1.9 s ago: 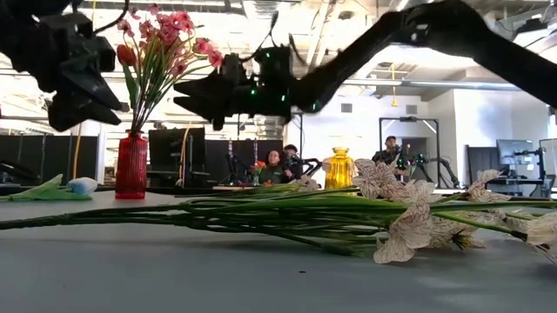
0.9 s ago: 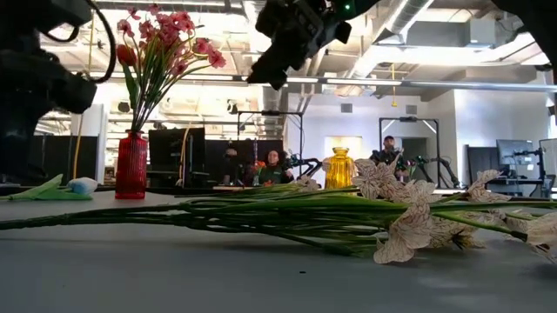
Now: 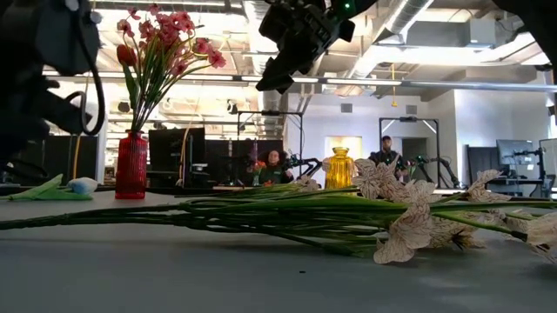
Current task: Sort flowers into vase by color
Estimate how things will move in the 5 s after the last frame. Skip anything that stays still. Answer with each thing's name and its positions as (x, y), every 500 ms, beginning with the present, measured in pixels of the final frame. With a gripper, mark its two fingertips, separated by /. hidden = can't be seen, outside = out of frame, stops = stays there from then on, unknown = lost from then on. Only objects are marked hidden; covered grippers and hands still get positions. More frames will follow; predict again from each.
blue tulip: (47, 190) (47, 190) (87, 197) (146, 123) (205, 49) (237, 14) (250, 7) (254, 7) (258, 7) (262, 11) (290, 26)
robot's left gripper: outside outside outside (52, 164)/(52, 164) (171, 84)/(171, 84) (245, 14)/(245, 14) (250, 12)/(250, 12) (250, 14)/(250, 14) (259, 19)/(259, 19) (258, 26)/(258, 26) (242, 50)/(245, 44)
robot's right gripper: (265, 77)/(258, 88) (264, 70)/(255, 82) (266, 70)/(256, 83) (287, 72)/(277, 84) (340, 72)/(335, 82) (314, 42)/(306, 53) (276, 17)/(266, 29) (262, 22)/(253, 39) (252, 27)/(249, 40) (251, 37)/(251, 39) (289, 51)/(289, 52)

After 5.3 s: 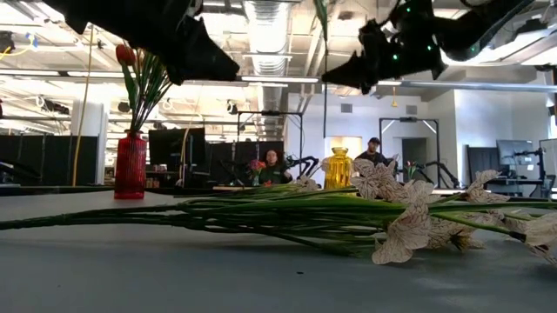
blue tulip: (324, 42) (328, 55) (332, 68) (331, 95) (323, 121) stops
white tulip: hidden hidden hidden hidden hidden hidden hidden hidden hidden (489, 143) (463, 128)
robot's left gripper: (235, 77)/(238, 71) (235, 75)/(238, 68) (235, 75)/(238, 69) (235, 74)/(238, 67) (236, 74)/(239, 66) (236, 73)/(238, 66) (237, 68)/(236, 59) stops
robot's right gripper: (319, 76)/(319, 76) (328, 81)/(328, 81) (331, 94)/(332, 94) (334, 113)/(335, 114) (344, 127)/(347, 133) (410, 131)/(404, 142) (459, 142)/(466, 149) (518, 192)/(532, 195) (535, 233)/(546, 233) (450, 152)/(451, 153) (369, 65)/(368, 65)

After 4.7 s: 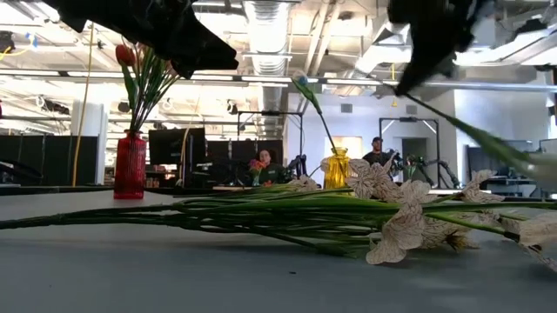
white tulip: (489, 143) (446, 118) (403, 94) (369, 77) (368, 90) (362, 103) (355, 117) (347, 121) stops
robot's left gripper: (236, 65)/(234, 57) (236, 67)/(235, 59) (235, 71)/(237, 66) (234, 76)/(237, 71) (233, 79)/(236, 74) stops
robot's right gripper: (400, 98)/(400, 98) (368, 65)/(368, 65) (373, 77)/(373, 77) (356, 87)/(356, 87) (361, 99)/(361, 99) (356, 107)/(355, 107) (349, 126)/(348, 126) (344, 123)/(340, 122) (341, 123)/(336, 121) (342, 126)/(325, 116) (348, 120)/(332, 107)

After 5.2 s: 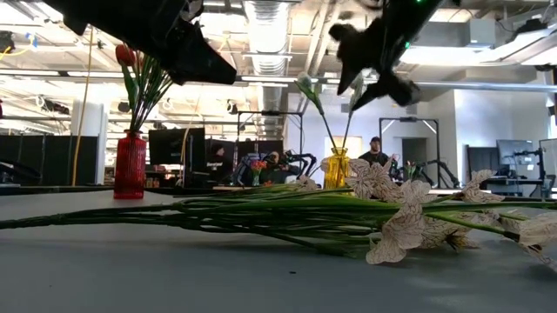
white flower bunch: (277, 189) (277, 189) (277, 189) (277, 189) (273, 189) (264, 189) (266, 161) (257, 10) hidden hidden (344, 26)
robot's left gripper: (233, 81)/(234, 76) (239, 129)/(240, 129) (250, 180)/(249, 188) (243, 184)/(243, 191) (240, 198)/(239, 201) (222, 196)/(222, 196) (225, 161)/(225, 161) (213, 48)/(213, 48) outside outside (344, 46)/(344, 46)
robot's right gripper: (352, 110)/(338, 94) (379, 97)/(371, 93) (437, 121)/(420, 121) (444, 140)/(429, 137) (436, 135)/(421, 133) (435, 135)/(420, 132) (434, 135)/(419, 132) (436, 135)/(421, 133) (425, 130)/(411, 128) (412, 106)/(400, 109) (400, 114)/(392, 115)

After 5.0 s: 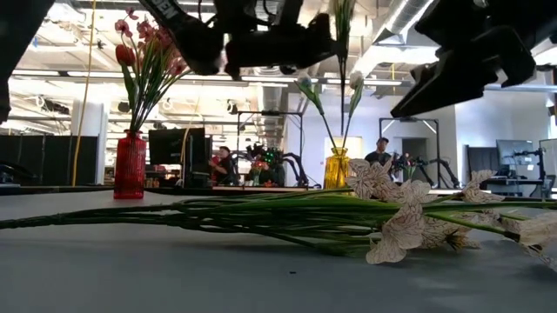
white flower bunch: (344, 26) (348, 42) (347, 72) (352, 88) (358, 105) (359, 109) stops
white flower bunch: (336, 217) (336, 217) (336, 217) (336, 217) (336, 217) (336, 217) (336, 217) (336, 217) (336, 217) (347, 216) (350, 216)
robot's left gripper: (344, 46)/(344, 46) (348, 60)/(348, 60) (346, 83)/(346, 83) (341, 89)/(347, 88) (336, 107)/(344, 106) (336, 96)/(343, 95) (315, 76)/(317, 74) (249, 63)/(240, 47) (149, 133)/(125, 114) (169, 185)/(157, 182) (175, 191)/(163, 192)
robot's right gripper: (400, 114)/(392, 115) (400, 115)/(392, 117) (401, 115)/(393, 117) (401, 115)/(393, 117) (401, 114)/(393, 117) (402, 115)/(393, 117) (400, 112)/(392, 115) (395, 79)/(385, 88) (457, 49)/(431, 66) (514, 35)/(472, 58) (549, 46)/(497, 68)

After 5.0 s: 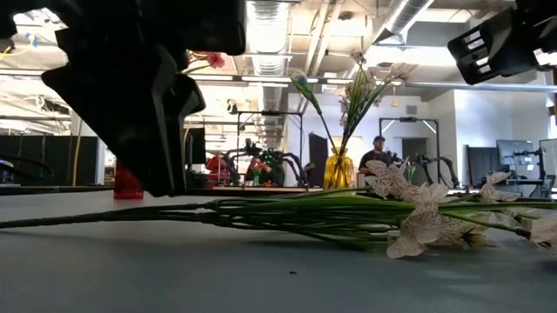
white flower bunch: (350, 216) (350, 216) (347, 214) (348, 119) (348, 23) (330, 2) (332, 33) (327, 61) (326, 61) (326, 65) (337, 72)
robot's left gripper: (175, 191)/(163, 192) (160, 223)/(144, 223) (147, 235)/(143, 235) (284, 114)/(284, 114) (350, 28)/(350, 28) (333, 36)/(333, 36) (338, 70)/(339, 69) (335, 100)/(336, 100) (333, 90)/(333, 90) (335, 95)/(336, 94) (341, 105)/(342, 104)
robot's right gripper: (549, 46)/(497, 68) (550, 61)/(498, 79) (550, 61)/(498, 79) (543, 95)/(497, 106) (487, 121)/(458, 127) (478, 118)/(454, 123) (461, 117)/(444, 120) (447, 116)/(433, 118) (445, 116)/(432, 119) stops

